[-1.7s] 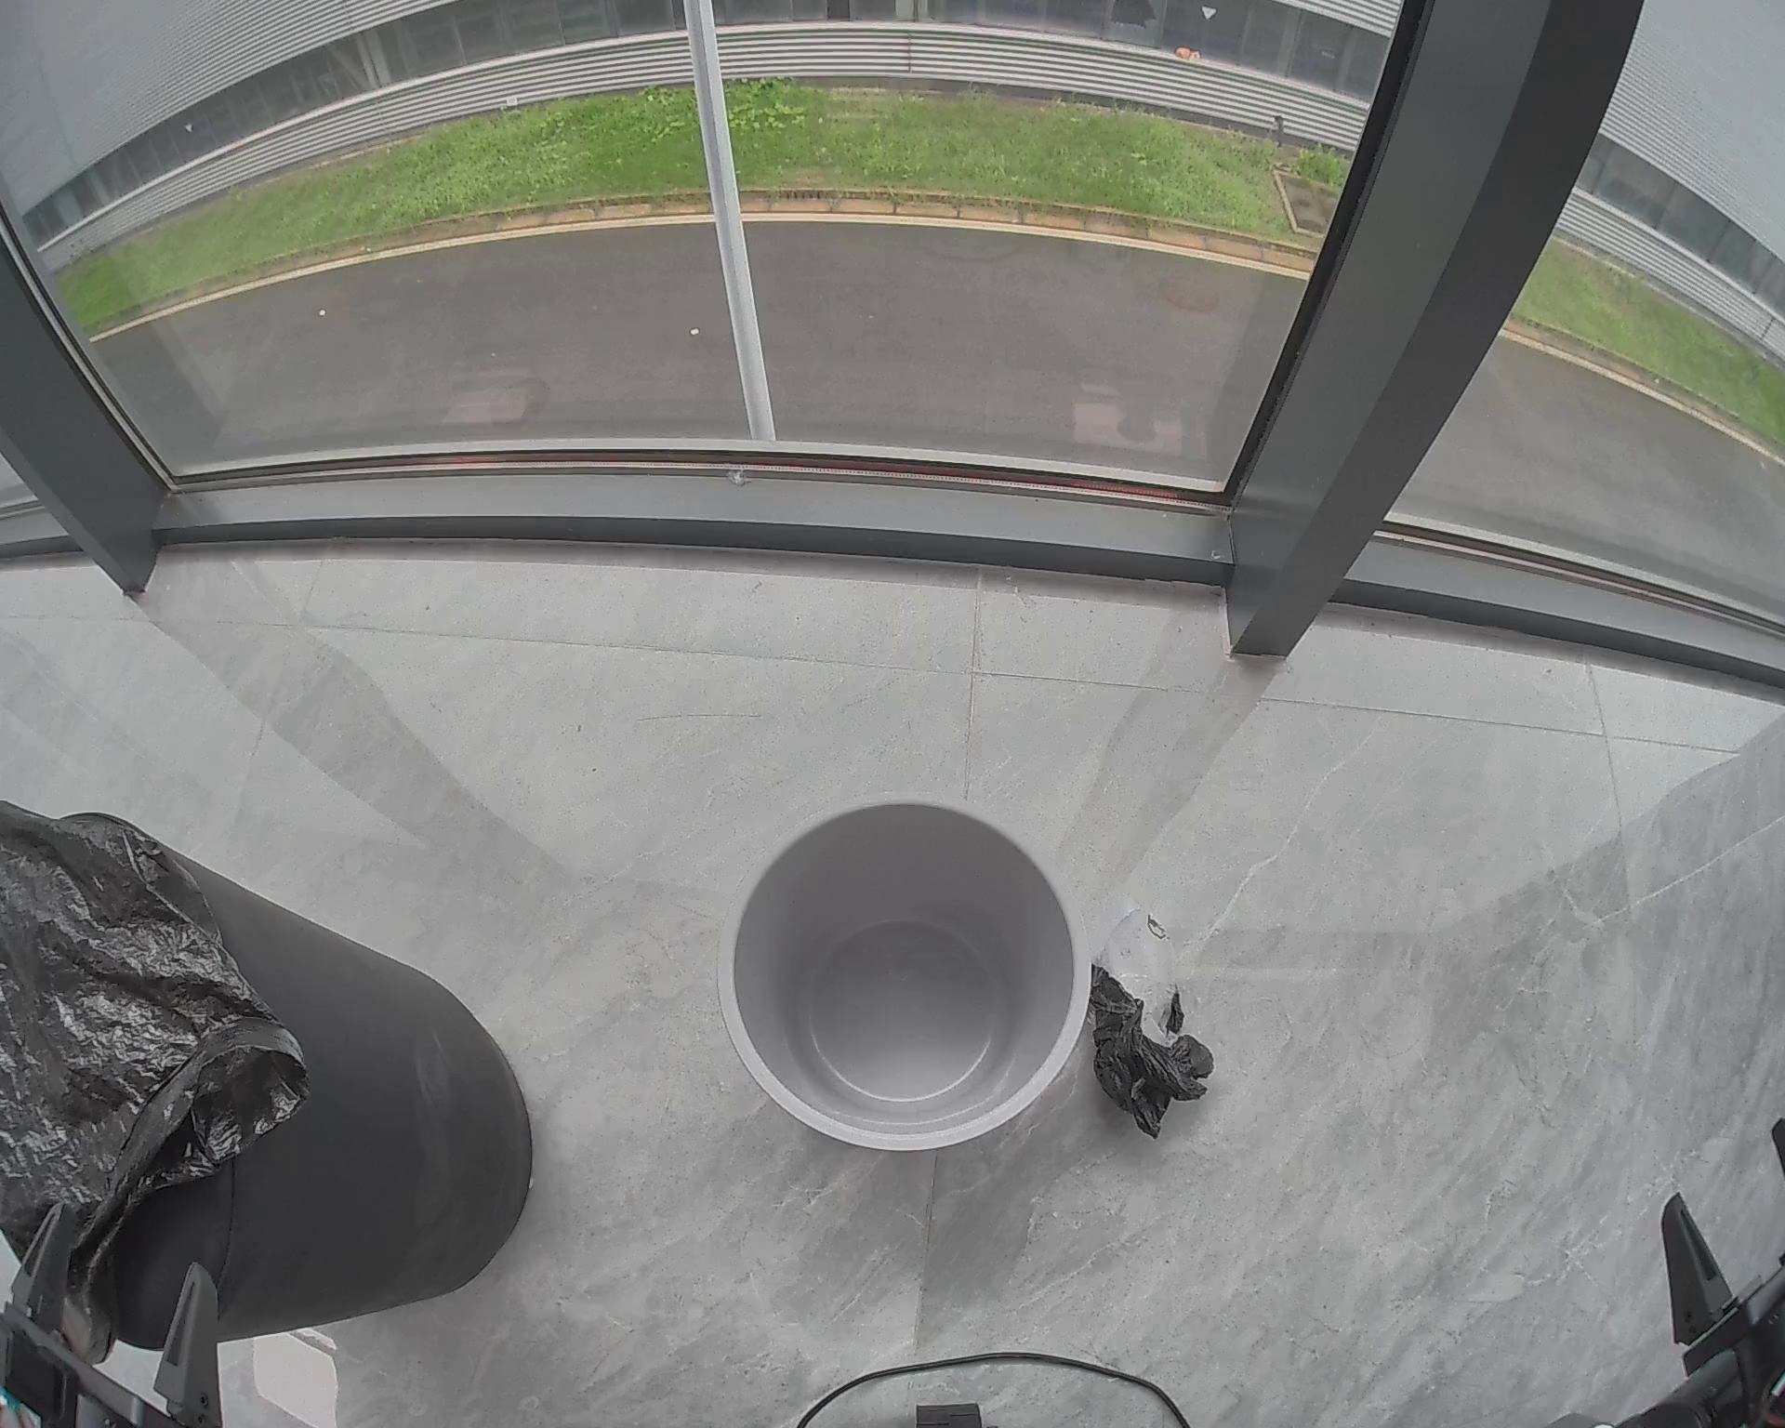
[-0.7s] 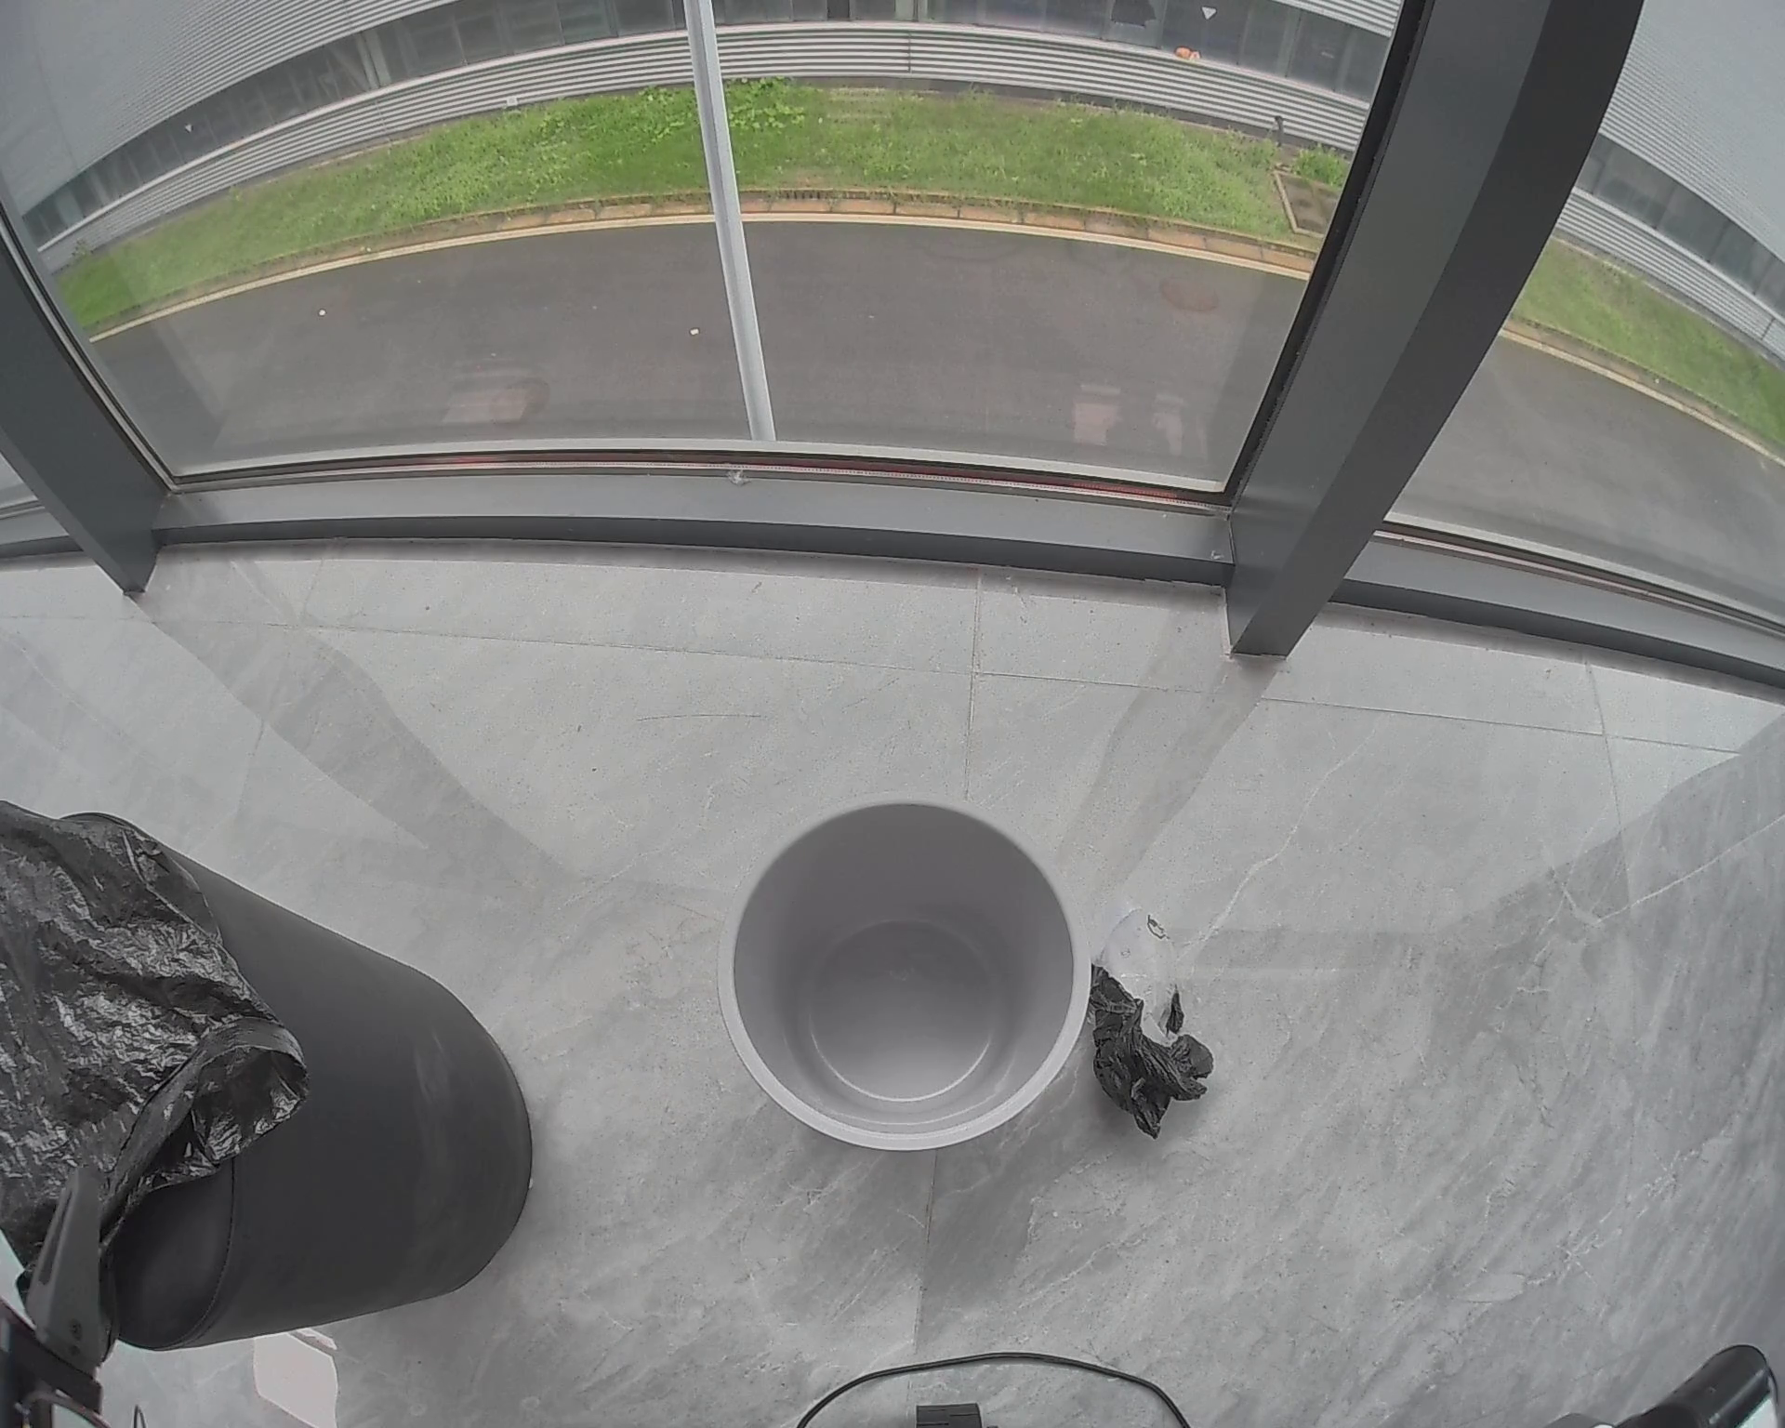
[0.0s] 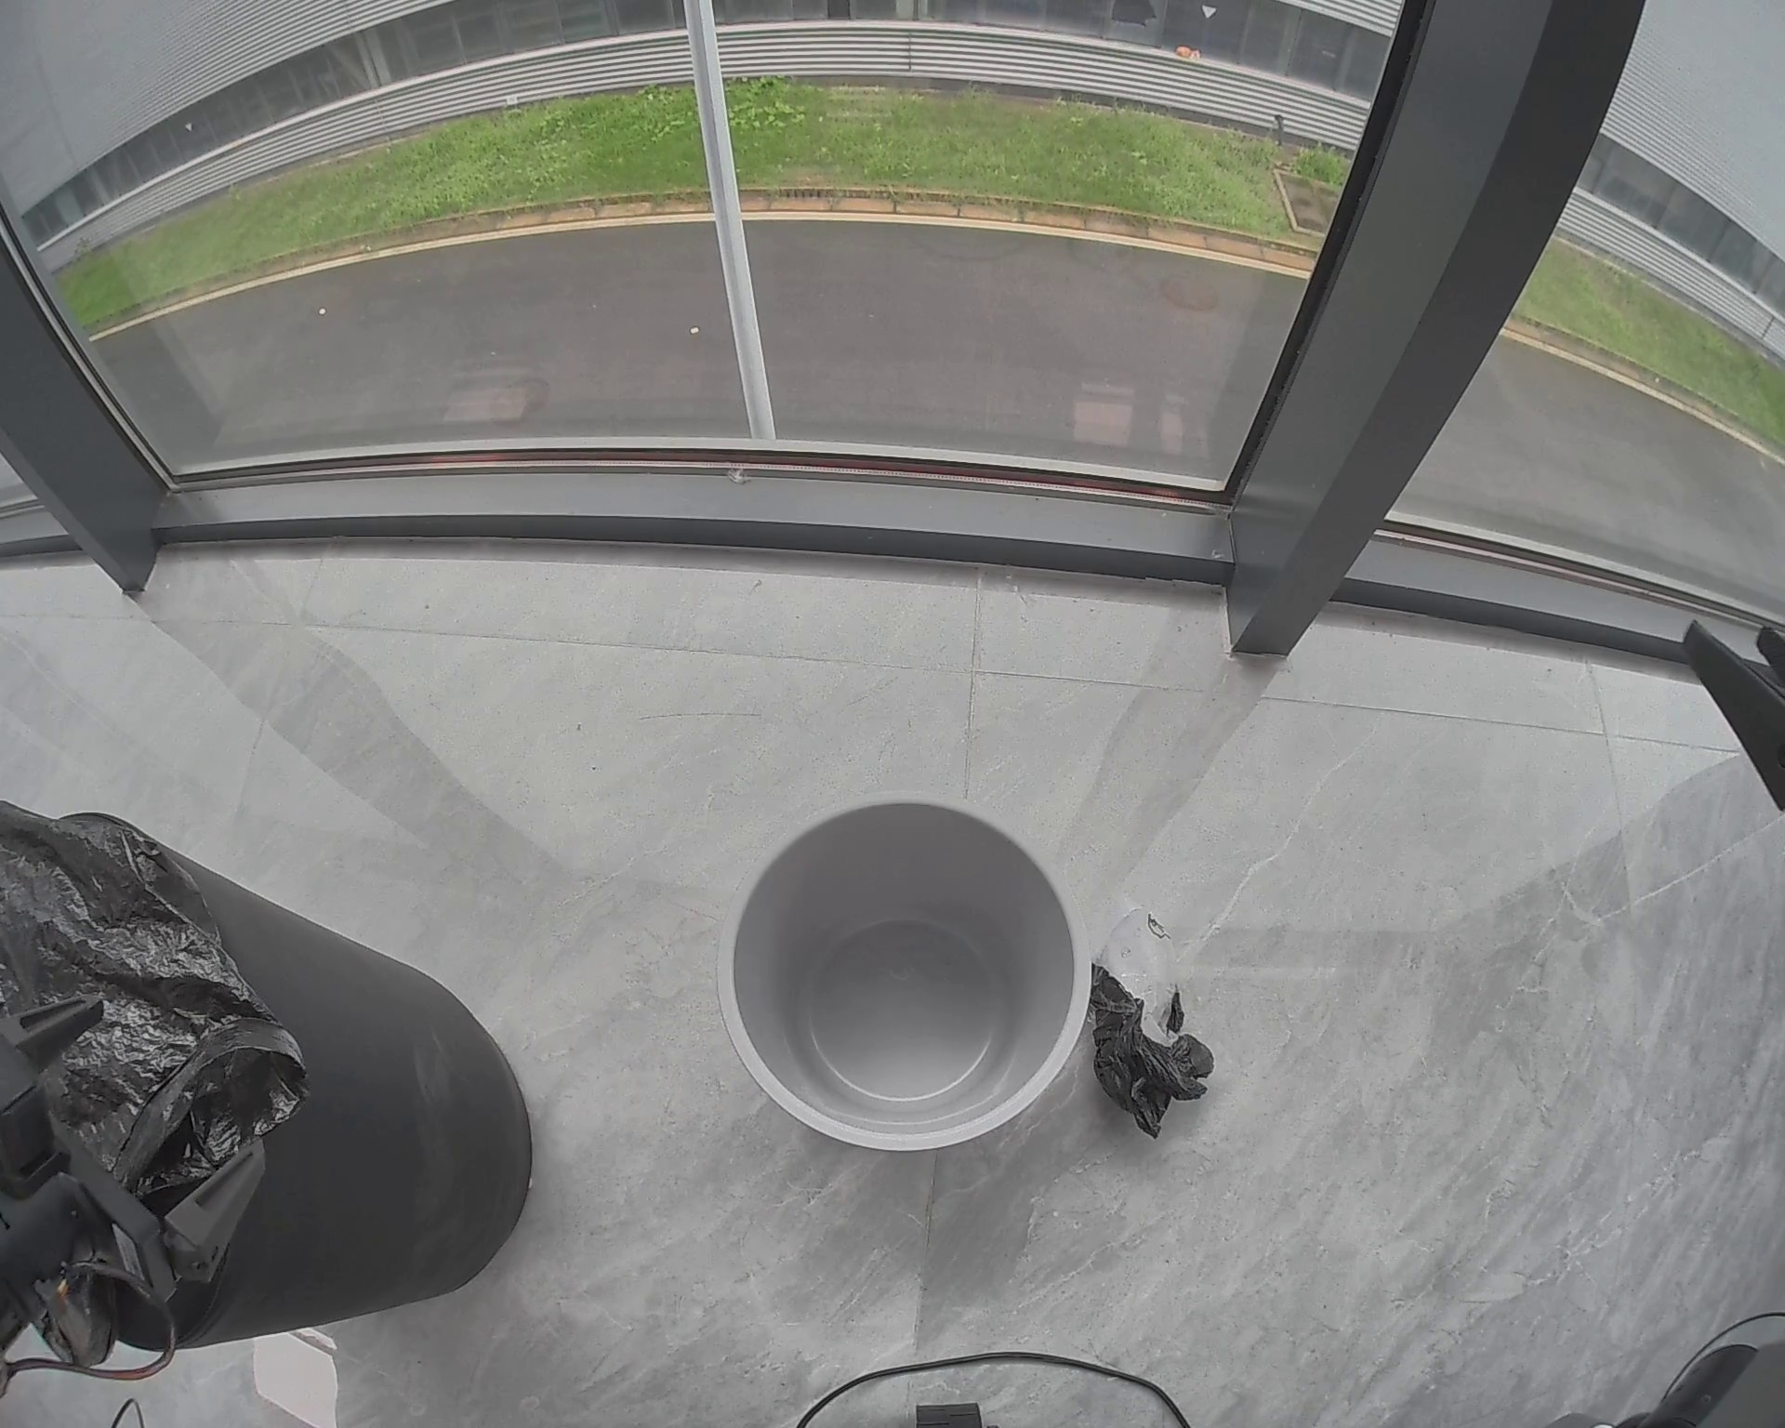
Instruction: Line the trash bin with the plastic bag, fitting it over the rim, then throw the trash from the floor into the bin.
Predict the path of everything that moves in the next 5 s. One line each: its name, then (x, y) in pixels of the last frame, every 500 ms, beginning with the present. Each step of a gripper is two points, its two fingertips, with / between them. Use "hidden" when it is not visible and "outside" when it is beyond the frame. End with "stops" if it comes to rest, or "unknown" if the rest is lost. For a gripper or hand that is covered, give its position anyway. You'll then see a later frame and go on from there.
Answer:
black plastic bag: (117, 1026) (117, 1026) (119, 1027) (144, 997) (222, 835) (300, 673) (369, 537) (401, 503) (433, 468) (443, 480) (439, 522)
robot's left gripper: (108, 1010)/(257, 1146) (142, 958)/(282, 1092) (129, 938)/(267, 1060) (140, 941)/(271, 1050) (184, 926)/(191, 931) (163, 455)/(169, 451) (308, 241)/(309, 229) (311, 172)/(308, 156) (342, 159)/(340, 142) (359, 194)/(356, 177) (348, 269)/(344, 251)
robot's right gripper: (1703, 630)/(1769, 637) (1619, 655)/(1700, 659) (1611, 668)/(1694, 669) (1615, 659)/(1697, 663) (1623, 652)/(1702, 657) (1526, 439)/(1620, 473) (1100, 549)/(1263, 527) (869, 821)/(1058, 732) (729, 1096)/(913, 967) (679, 1028)/(871, 926) (657, 976)/(845, 885)

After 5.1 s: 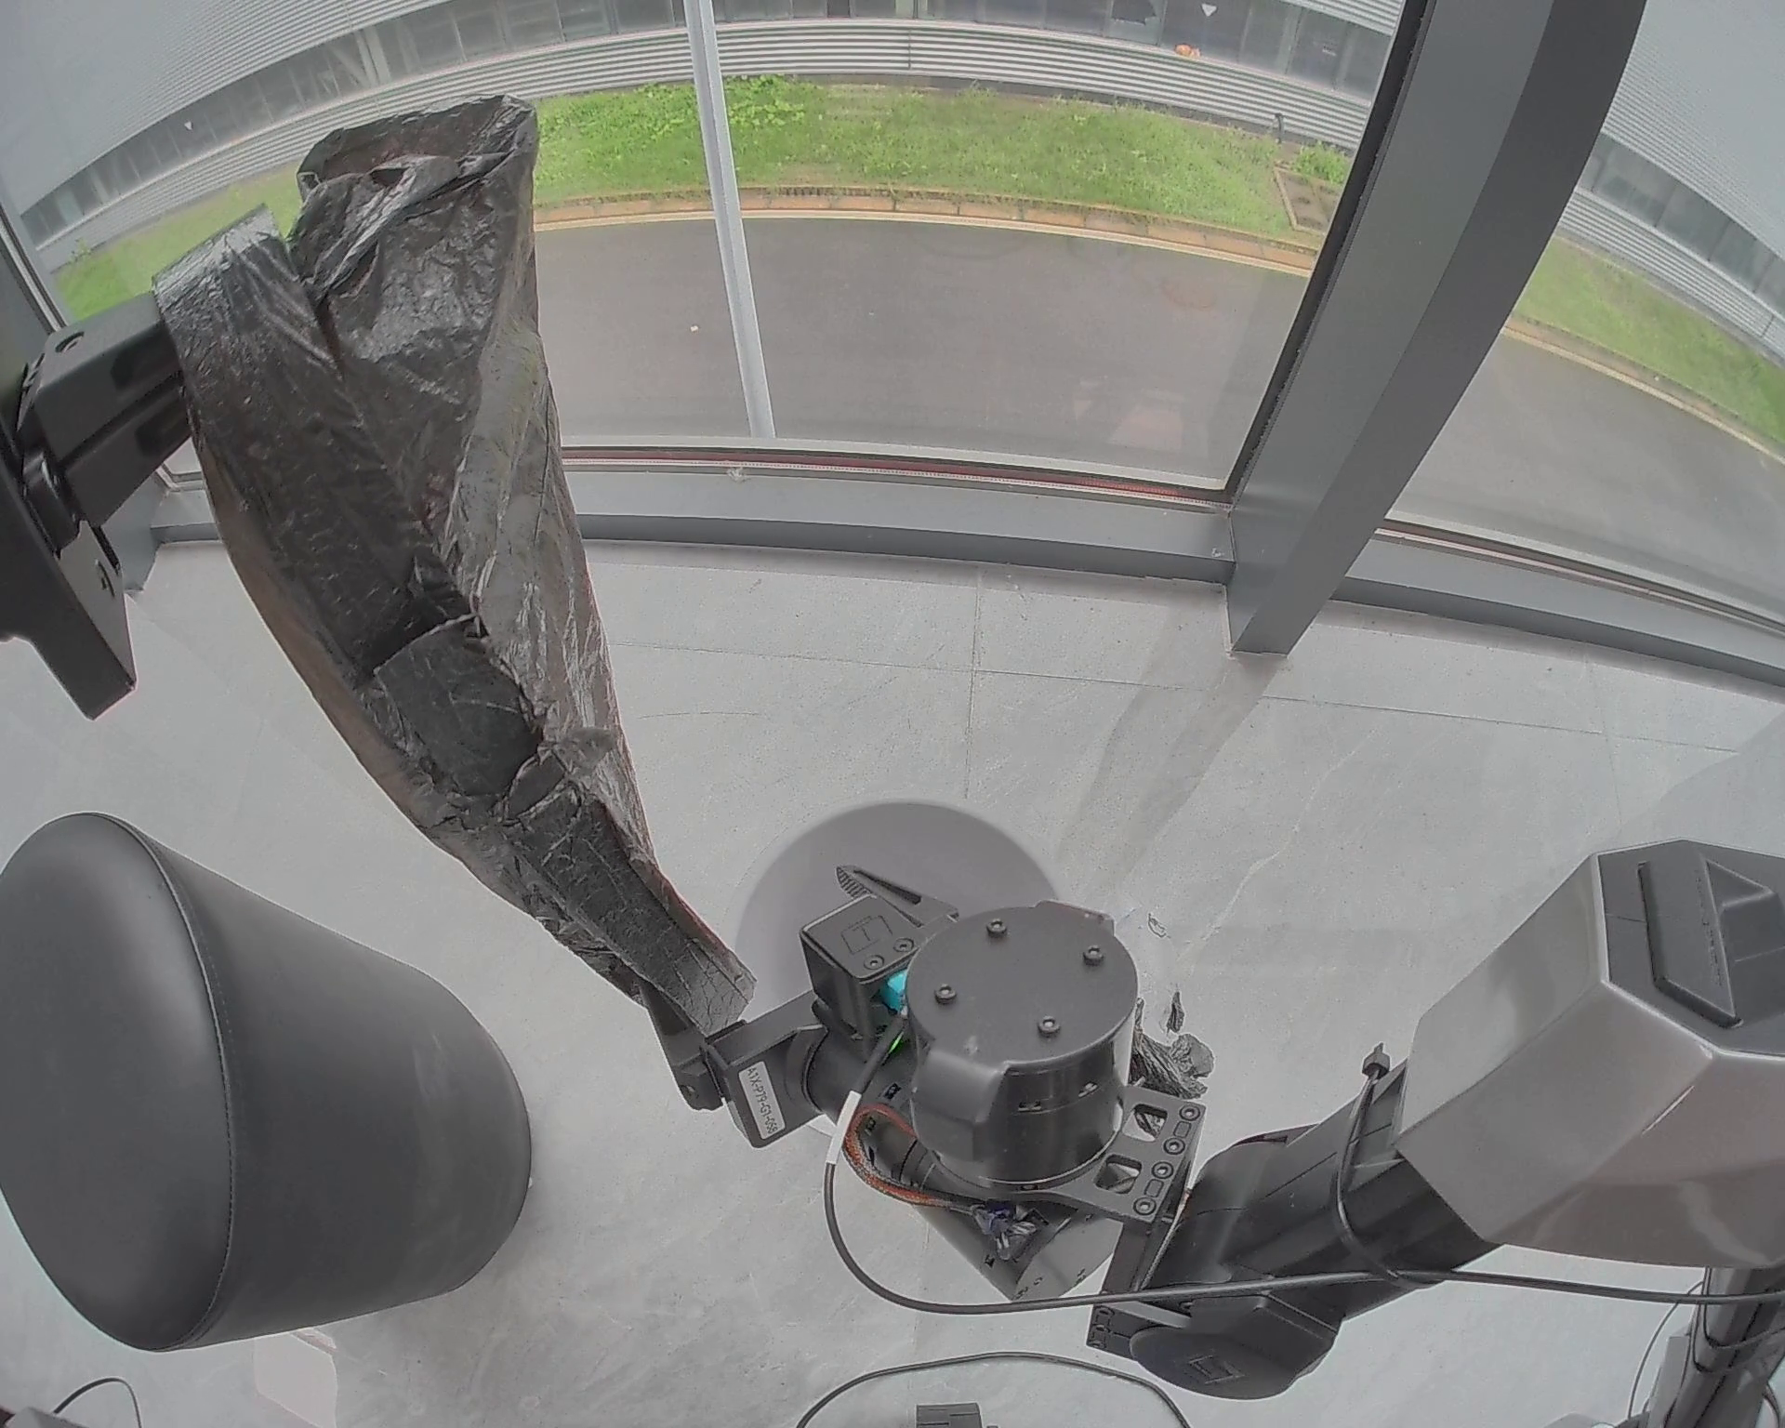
black plastic bag: (438, 530) (441, 530) (480, 619) (682, 799) (884, 980) (1035, 1123) (975, 1056) (918, 982) (900, 986) (891, 1008) (893, 1017)
robot's left gripper: (342, 272)/(338, 254) (321, 266)/(317, 248) (351, 381)/(346, 364) (508, 681)/(505, 667) (684, 1033)/(682, 1027) (784, 1179)/(784, 1175) (783, 1129)/(784, 1124) (773, 1035)/(773, 1031) (700, 964)/(700, 959) (733, 1014)/(733, 1010) (741, 1028)/(742, 1024)
robot's right gripper: (653, 971)/(840, 878) (721, 930)/(779, 902) (820, 929)/(829, 924) (1024, 990)/(1031, 983) (1234, 977)/(1239, 971) (1227, 975)/(1232, 972) (1114, 933)/(1120, 931) (1053, 861)/(1059, 860) (1004, 890)/(1009, 890) (1023, 986)/(1028, 984) (1044, 994)/(1049, 993)

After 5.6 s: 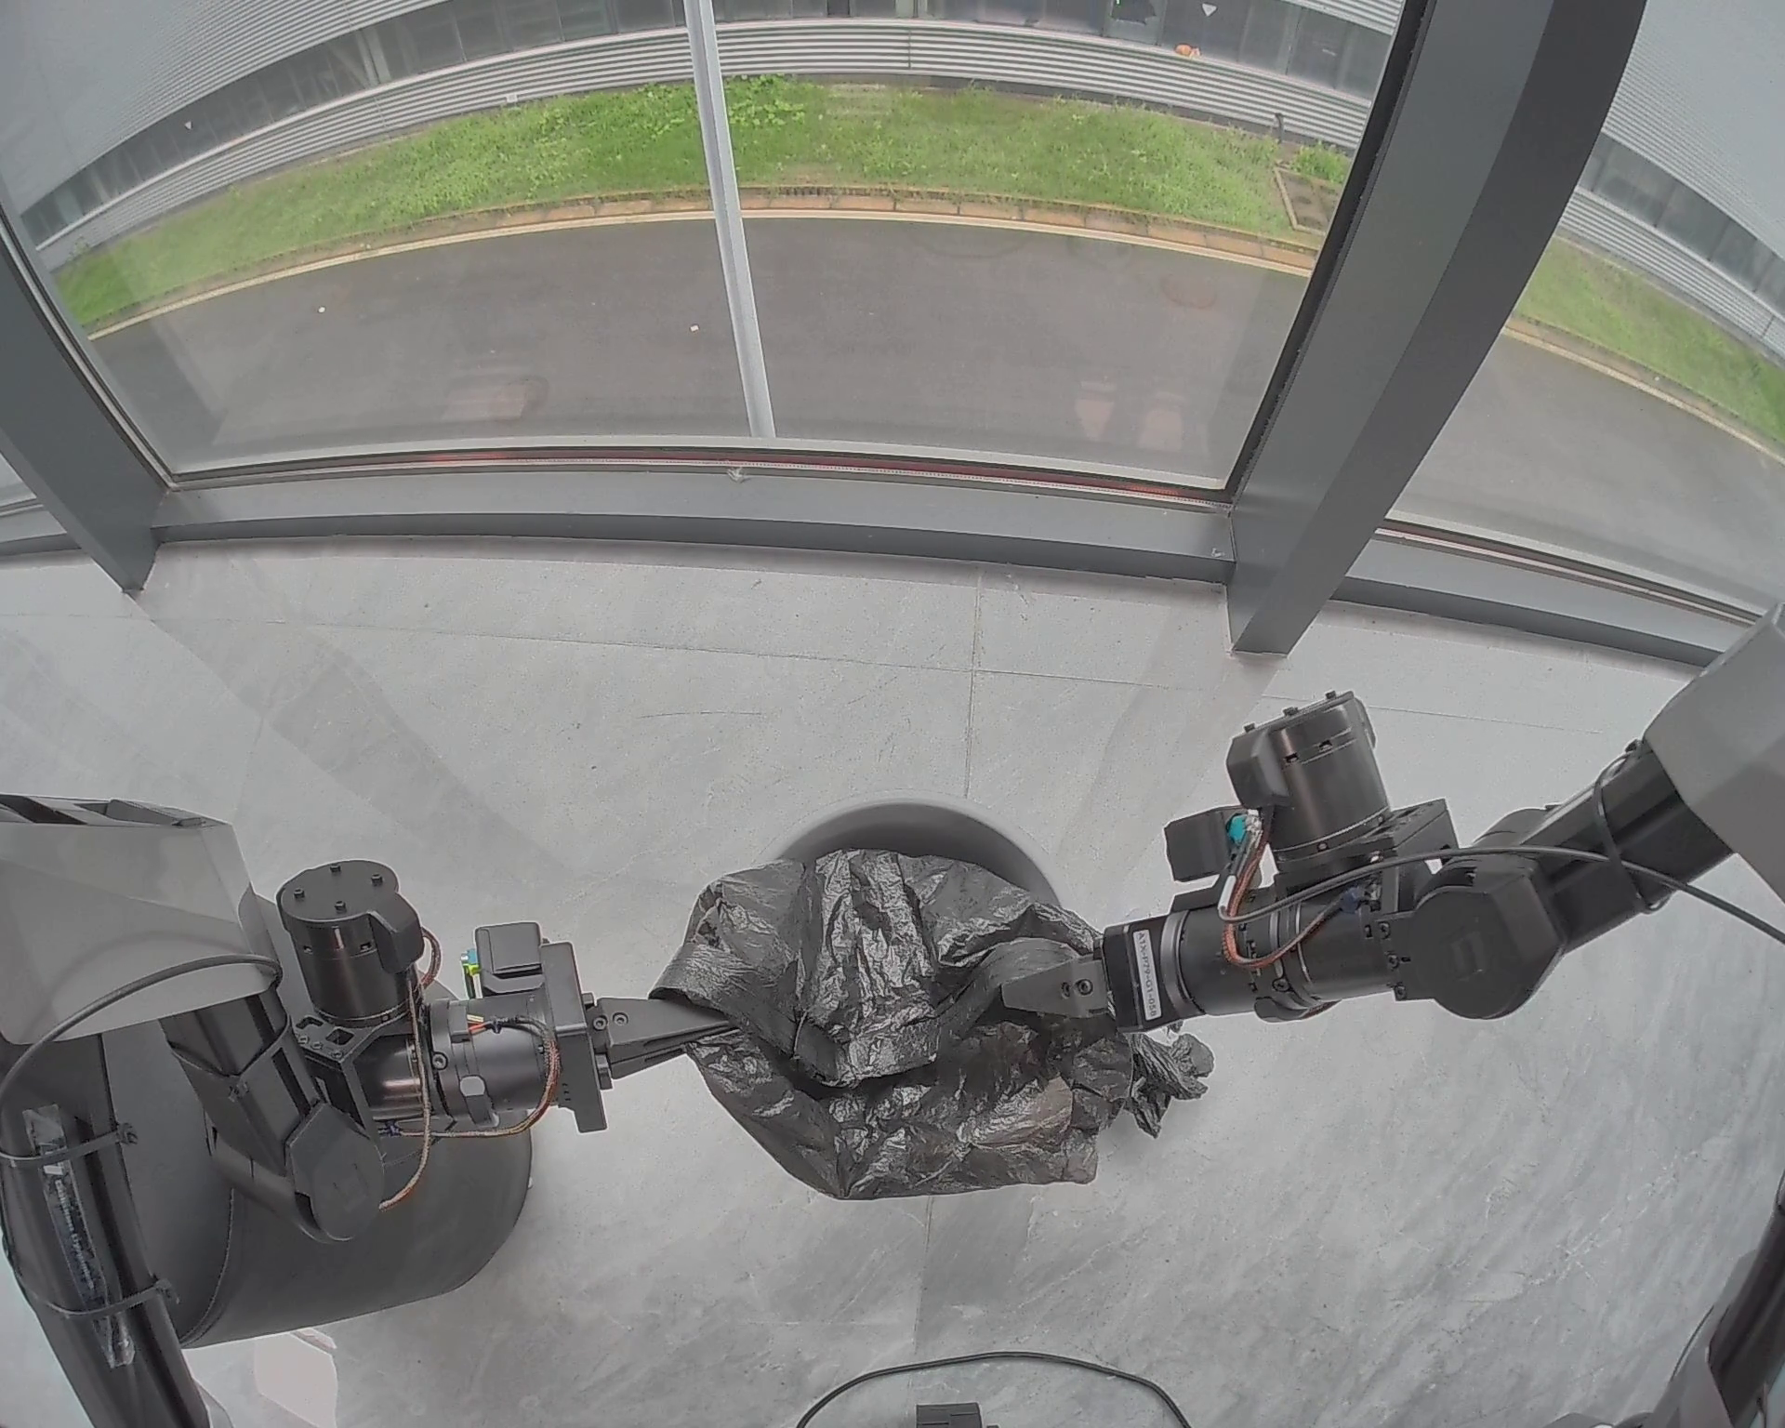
robot's left gripper: (740, 1026)/(740, 1021) (741, 1003)/(741, 999) (743, 979)/(743, 975) (742, 983)/(742, 979) (741, 982)/(741, 977) (737, 983)/(737, 979) stops
robot's right gripper: (1013, 990)/(1133, 962) (1013, 937)/(1138, 850) (927, 1098)/(1034, 970) (923, 1073)/(1031, 943) (958, 1056)/(1068, 930) (981, 955)/(1129, 849) (886, 977)/(1074, 928) (813, 1048)/(991, 1051) (843, 1056)/(1013, 1073) (842, 1050)/(1005, 1070) (850, 972)/(1006, 1000)

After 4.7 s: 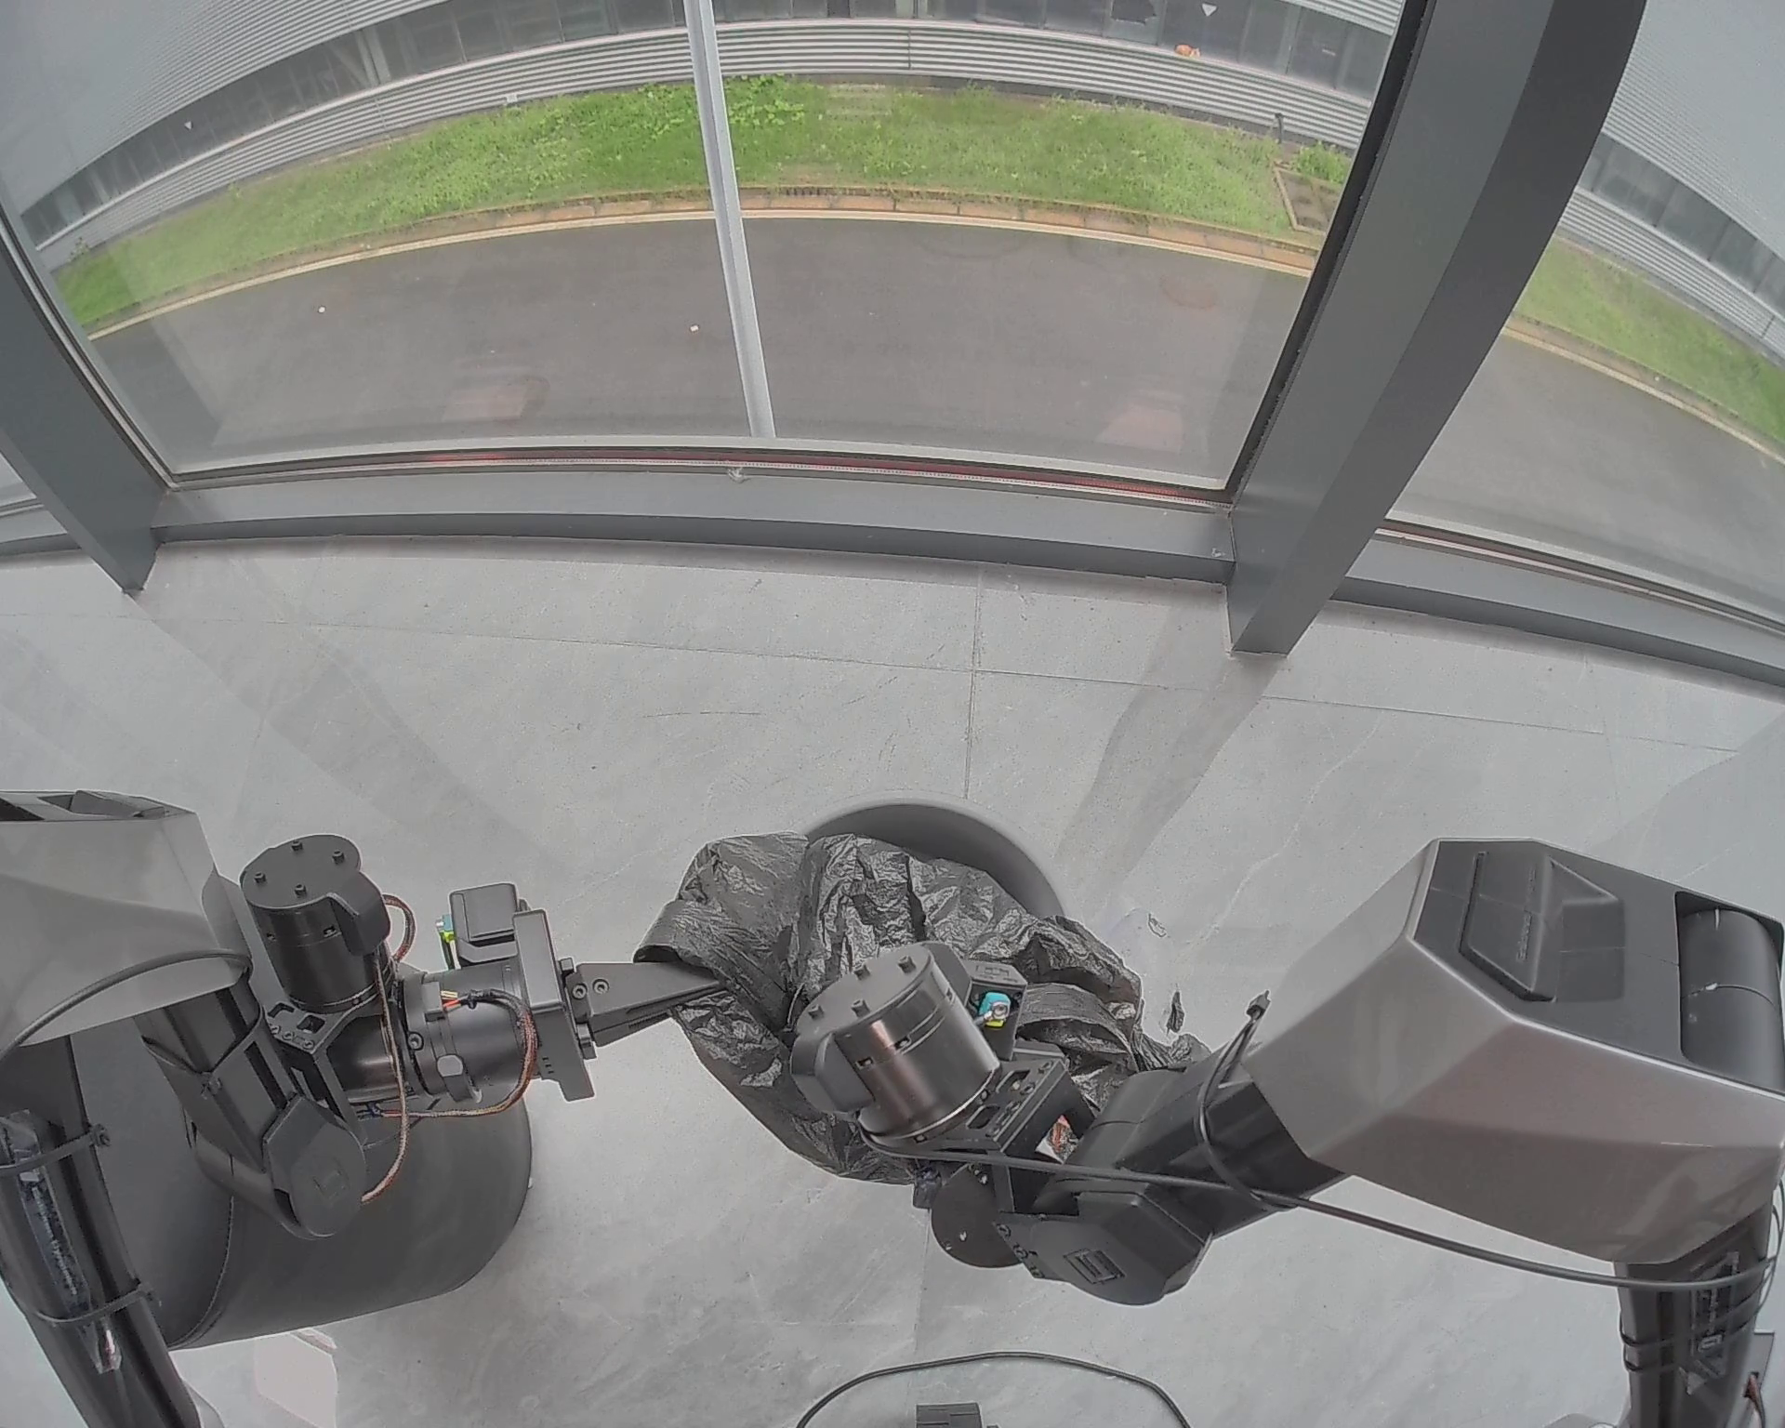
black plastic bag: (890, 1007) (890, 1001) (890, 1001) (884, 1004) (867, 985) (860, 961) (862, 953) (863, 976) (865, 1008) (870, 1034) (876, 1060)
robot's left gripper: (727, 986)/(727, 982) (727, 988)/(727, 984) (726, 987)/(726, 983) (726, 987)/(726, 983) (707, 975)/(707, 971) (687, 935)/(687, 931) (697, 947)/(697, 943) (683, 978)/(682, 973) (716, 1050)/(716, 1045) (729, 1098)/(729, 1093) (724, 1129)/(724, 1124)
robot's right gripper: (846, 1010)/(1004, 1035) (831, 947)/(988, 980) (828, 955)/(949, 978) (902, 979)/(909, 981) (973, 850)/(979, 852) (995, 787)/(1001, 790) (1017, 781)/(1023, 783) (1033, 805)/(1039, 808) (1042, 880)/(1049, 882) (1063, 903)/(1070, 906) (1069, 950)/(1077, 953)

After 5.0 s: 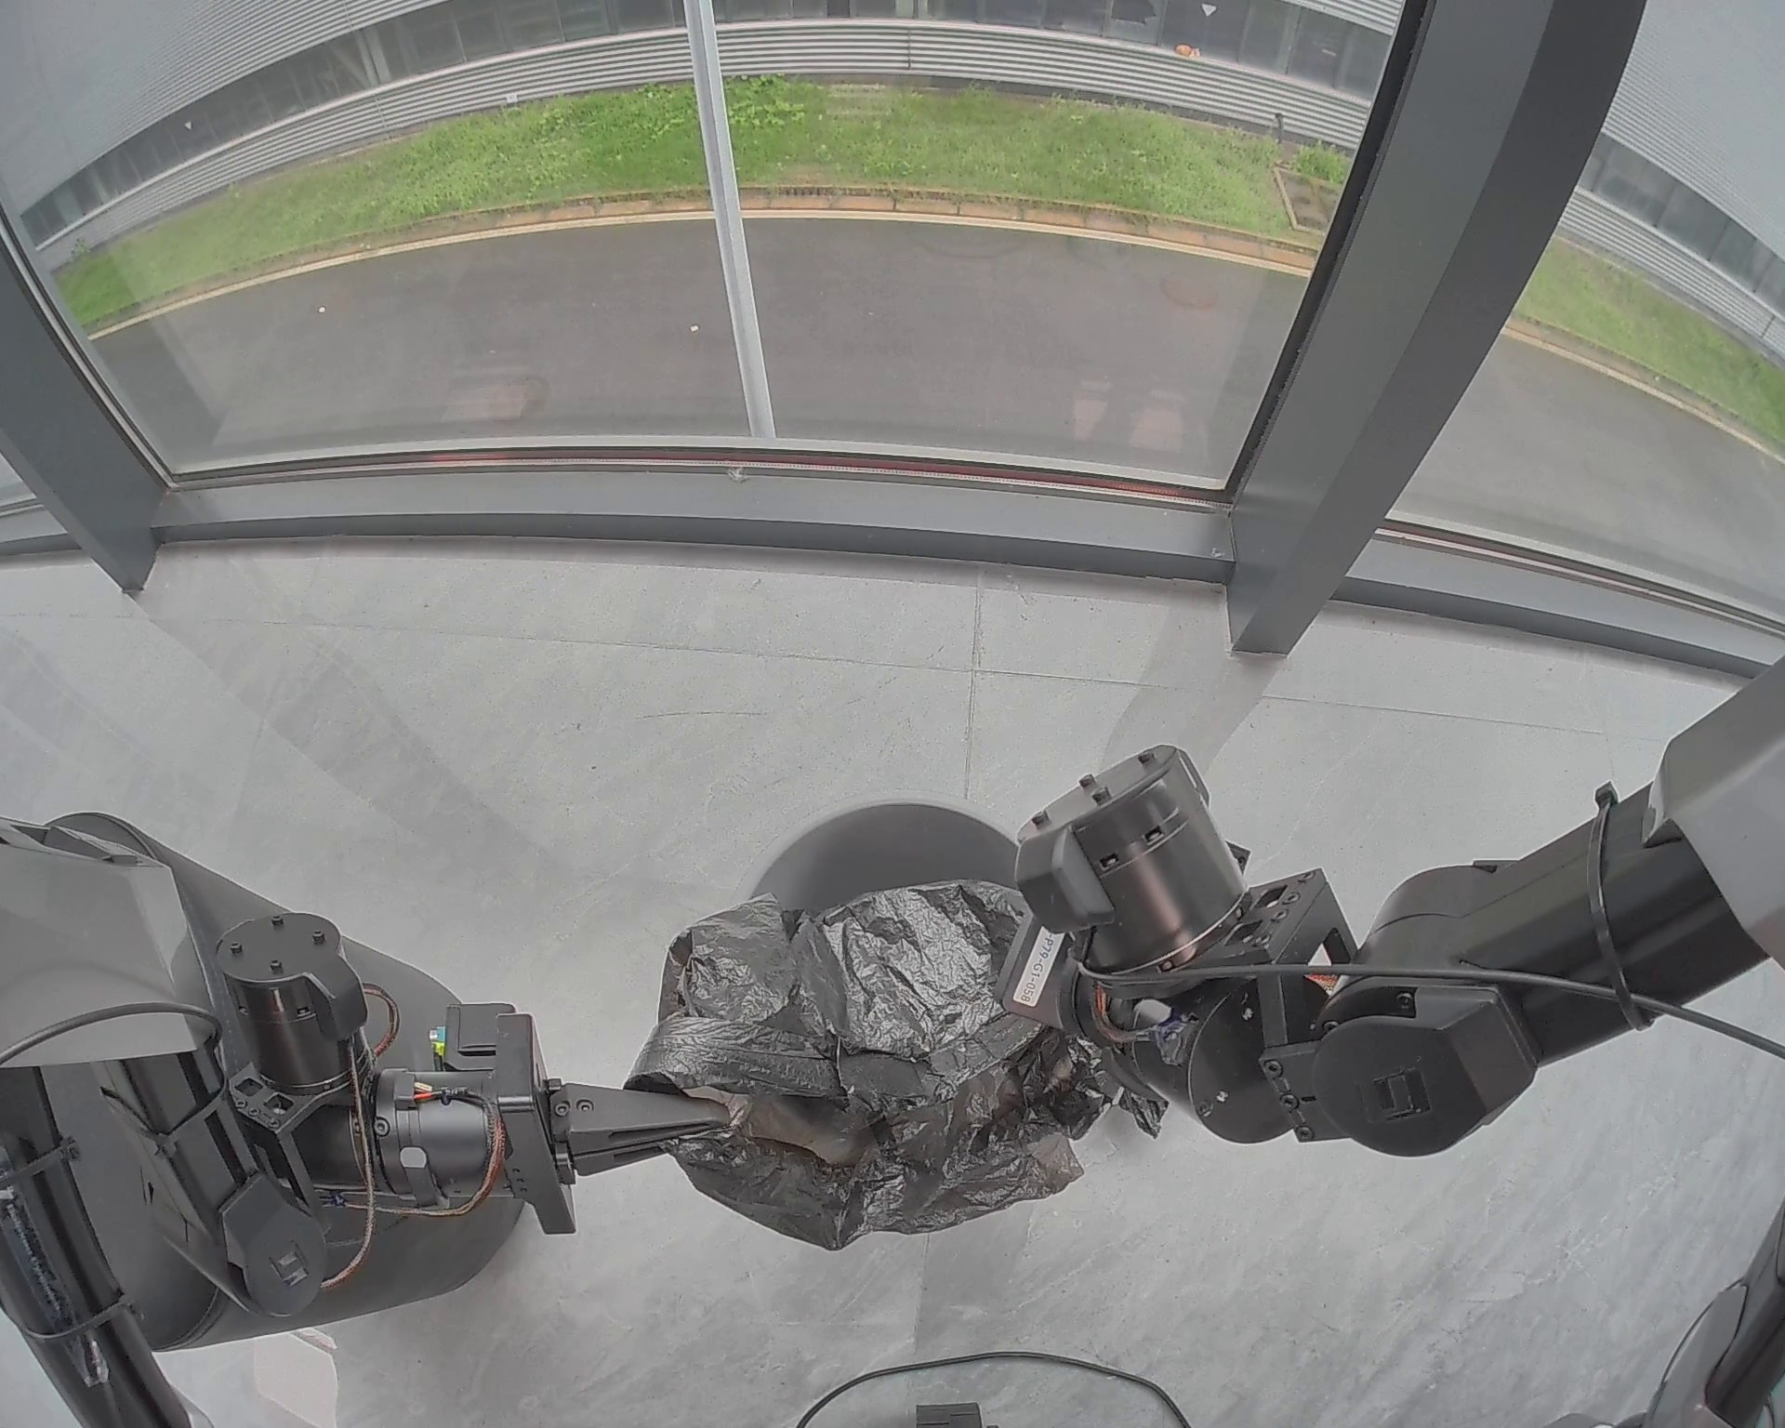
black plastic bag: (876, 1060) (876, 1045) (876, 1030) (874, 1015) (868, 1001) (872, 994) stops
robot's left gripper: (724, 1129)/(724, 1124) (739, 1149)/(739, 1144) (724, 1096)/(724, 1090) (702, 1005)/(701, 999) (680, 974)/(679, 969) (689, 962)/(688, 957) stops
robot's right gripper: (1069, 950)/(1077, 953) (1083, 984)/(1090, 986) (1067, 957)/(1074, 960) (1036, 901)/(1042, 904) (1012, 874)/(1019, 877) (1032, 840)/(1038, 844) (1046, 819)/(1051, 822) (1045, 821)/(1050, 824) (983, 774)/(1115, 845) (954, 775)/(1115, 758) (892, 903)/(1004, 771)

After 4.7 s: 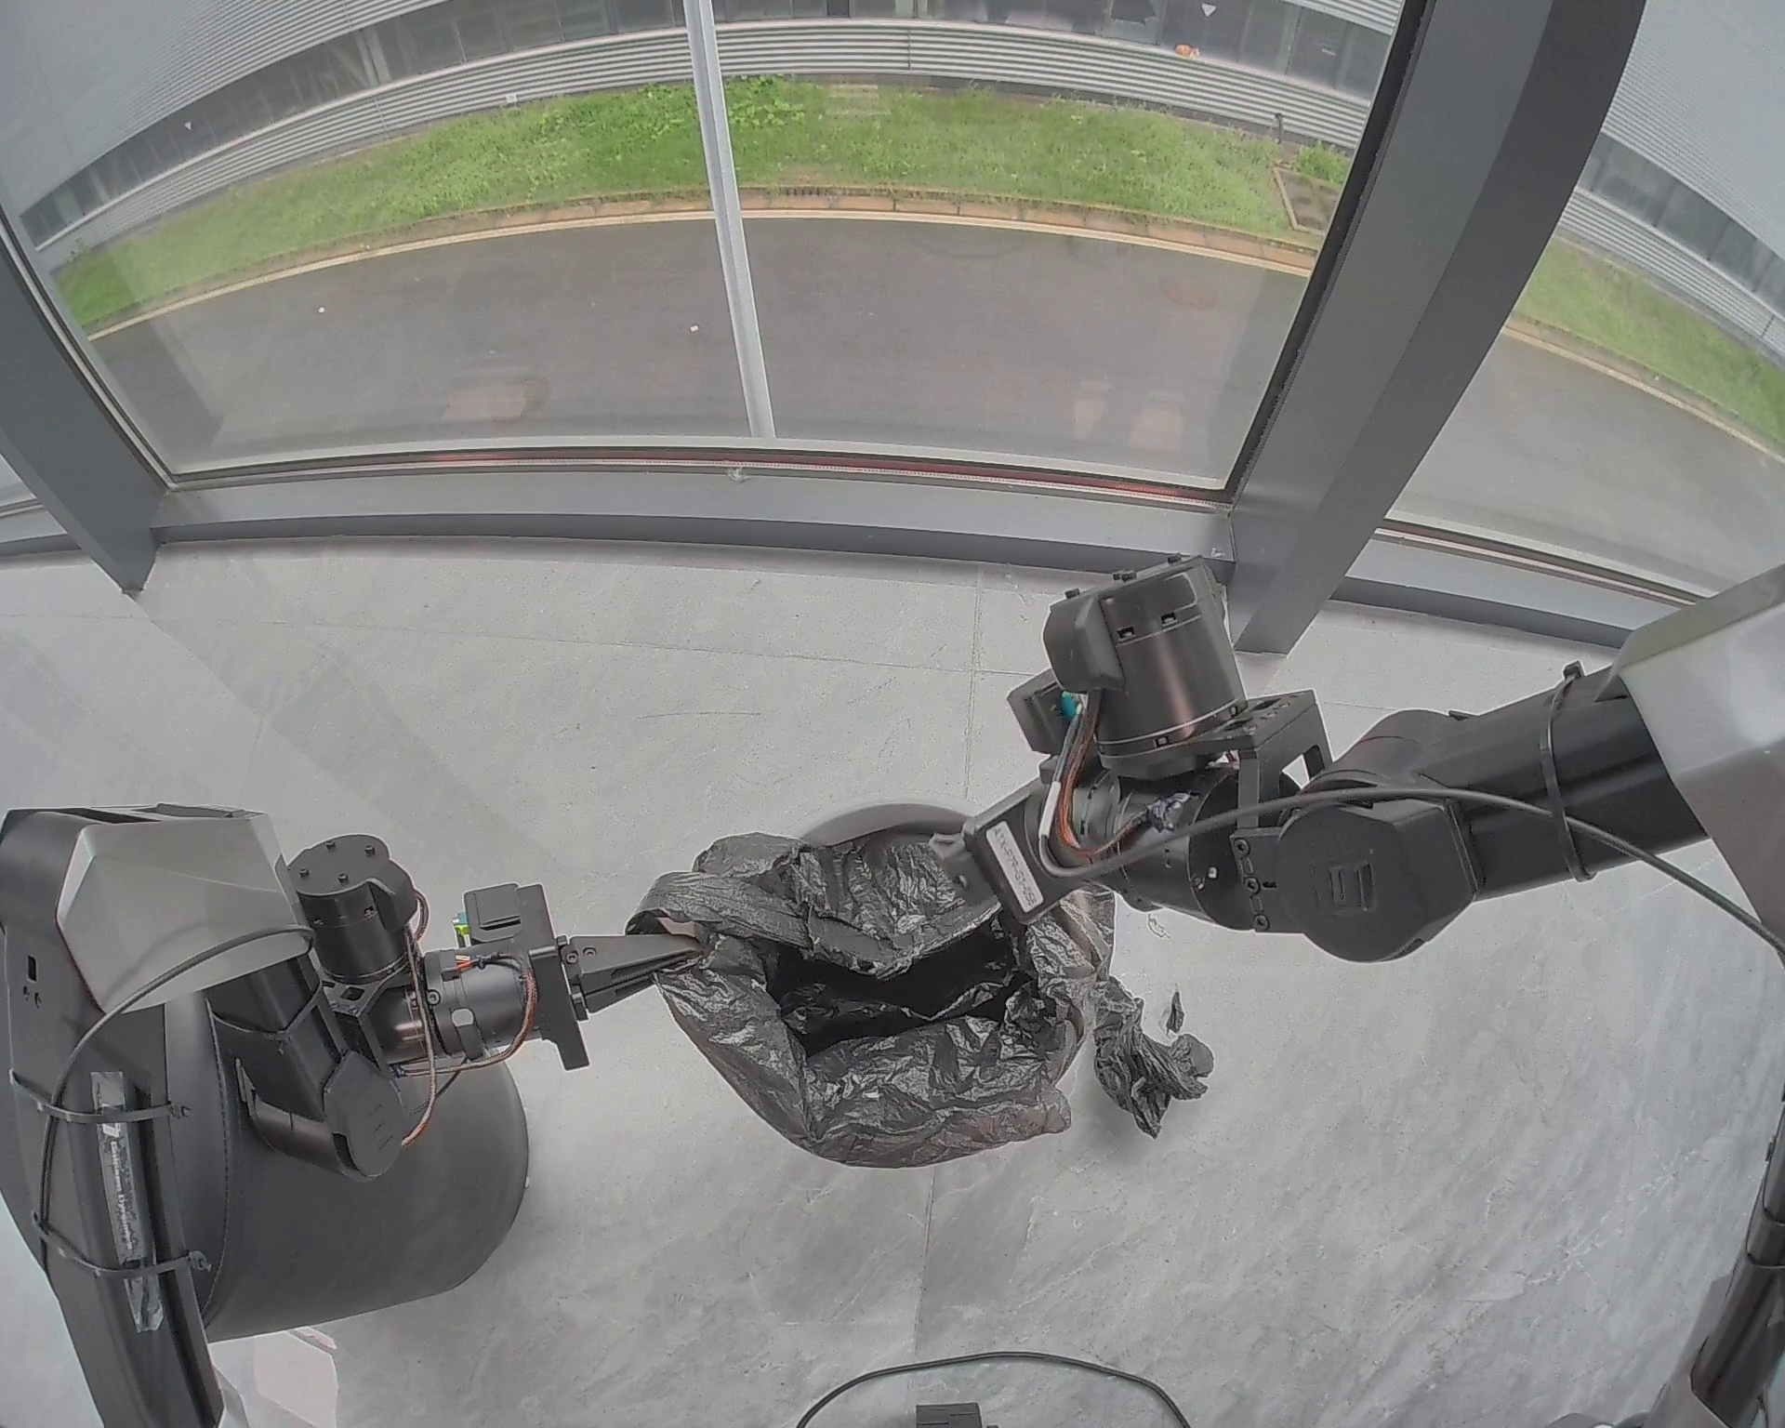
black plastic bag: (881, 990) (881, 990) (881, 990) (881, 990) (881, 990) (880, 989) (876, 985) (871, 978) (868, 967) (874, 958) (887, 949)
robot's left gripper: (689, 954)/(689, 949) (687, 954)/(687, 949) (688, 955)/(687, 950) (687, 955)/(686, 950) (687, 955)/(686, 950) (687, 957)/(686, 952) (686, 958)/(685, 954) (669, 947)/(669, 943) (658, 926)/(658, 925) (628, 877)/(632, 876) (705, 951)/(710, 951)
robot's right gripper: (946, 842)/(1087, 753) (831, 971)/(938, 836) (821, 1027)/(921, 894) (840, 1038)/(936, 913) (841, 1022)/(939, 902) (831, 1004)/(926, 891) (879, 922)/(883, 917) (898, 872)/(903, 867) (914, 845)/(919, 840) (921, 835)/(926, 831) (942, 769)/(947, 765)

